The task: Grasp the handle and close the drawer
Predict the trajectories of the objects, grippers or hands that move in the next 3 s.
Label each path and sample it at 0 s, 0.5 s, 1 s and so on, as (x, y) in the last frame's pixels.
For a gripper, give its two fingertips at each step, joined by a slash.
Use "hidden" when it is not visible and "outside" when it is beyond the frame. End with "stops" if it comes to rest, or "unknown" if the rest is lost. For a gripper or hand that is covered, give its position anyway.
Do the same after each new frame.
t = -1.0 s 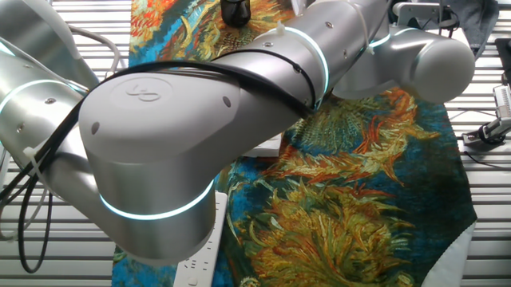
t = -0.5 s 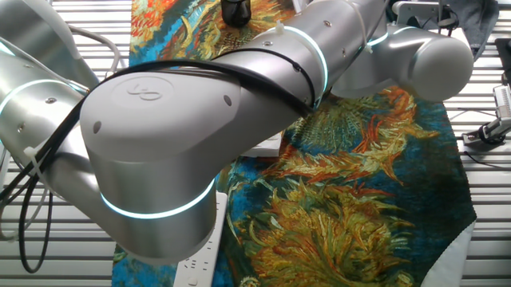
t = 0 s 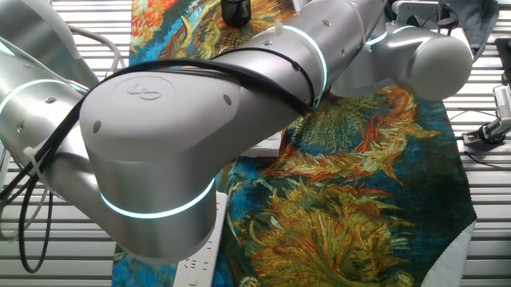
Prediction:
gripper: (340, 31)/(340, 31) (340, 30)/(340, 30) (340, 27)/(340, 27) (340, 27)/(340, 27) (337, 31)/(342, 31) (331, 34)/(346, 35) (328, 38)/(344, 39)

